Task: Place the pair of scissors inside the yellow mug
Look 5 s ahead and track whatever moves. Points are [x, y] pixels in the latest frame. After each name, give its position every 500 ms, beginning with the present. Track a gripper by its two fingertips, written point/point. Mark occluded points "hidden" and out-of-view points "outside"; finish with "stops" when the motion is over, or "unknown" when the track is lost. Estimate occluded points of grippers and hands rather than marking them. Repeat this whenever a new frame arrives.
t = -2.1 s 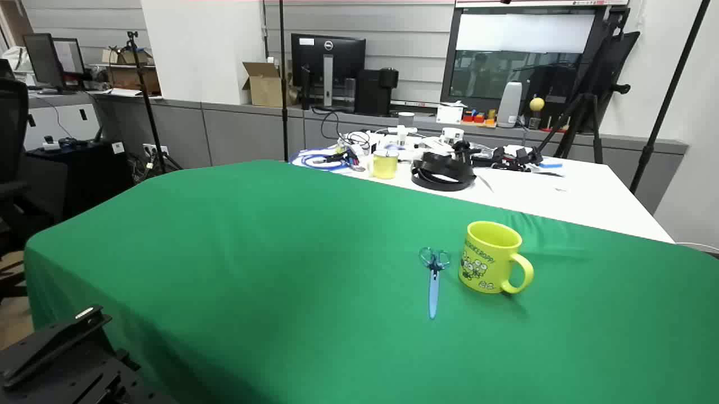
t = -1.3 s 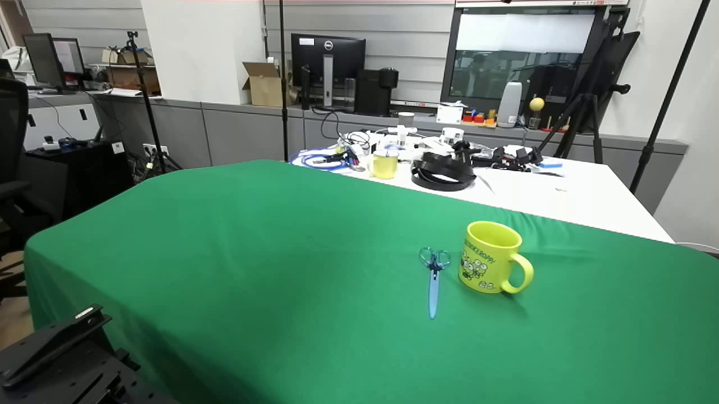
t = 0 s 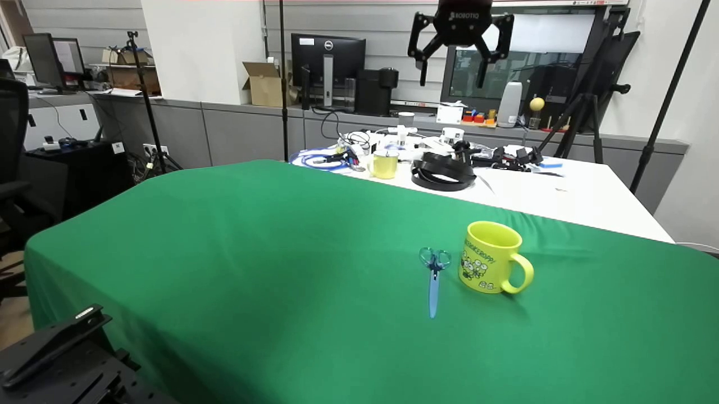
gripper: [477, 85]/[426, 84] [482, 129]/[436, 127] [484, 160]/[438, 155] [480, 166]/[434, 162] [466, 216]/[419, 209] [459, 237]/[412, 229] [457, 244]/[410, 235] [444, 240]/[398, 232] [432, 245]/[386, 238] [441, 261]/[393, 251] [453, 269]/[404, 259]

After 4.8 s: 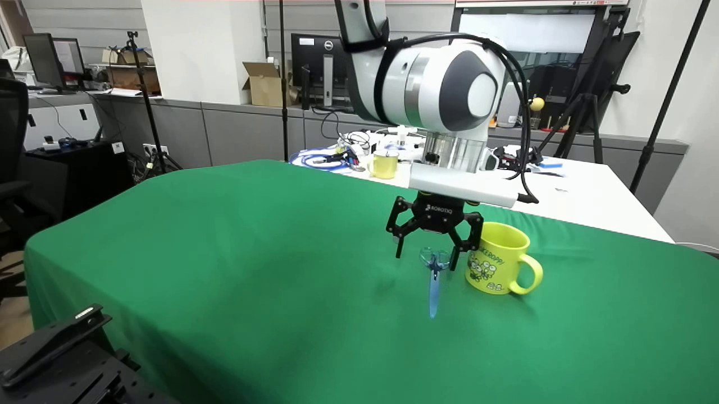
blue scissors: [435, 277] [435, 277] [435, 277] [435, 277] [433, 277] [425, 276] [426, 274] [433, 265] [445, 242] [457, 220] [471, 201]
gripper: [450, 266]/[401, 256] [453, 272]/[404, 261] [454, 275]/[406, 263] [451, 279]/[403, 268] [442, 284]/[403, 276] [432, 281]/[417, 278] [431, 281]/[418, 278] [438, 270]/[426, 267] [446, 248]/[433, 246] [459, 224]/[447, 222] [477, 206]/[463, 203]

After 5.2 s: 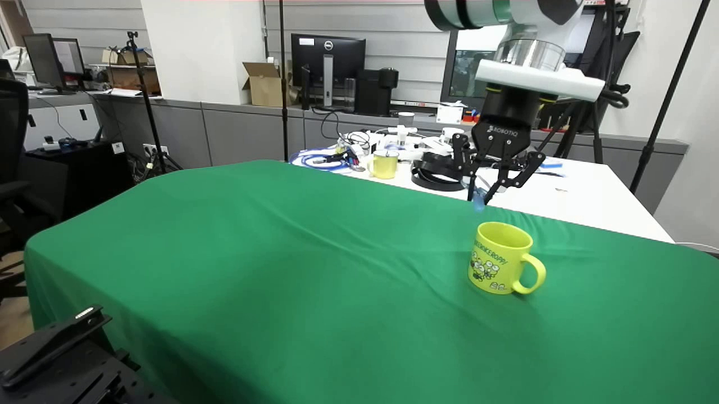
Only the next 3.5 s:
blue scissors: [479, 198] [486, 202] [489, 209] [499, 214] [506, 228] [500, 249] stops
gripper: [484, 205]/[470, 201] [491, 212]/[476, 205] [493, 218]/[479, 210] [503, 224]/[489, 215] [512, 236]/[497, 227] [523, 235]/[488, 214] [532, 212]/[480, 184] unknown

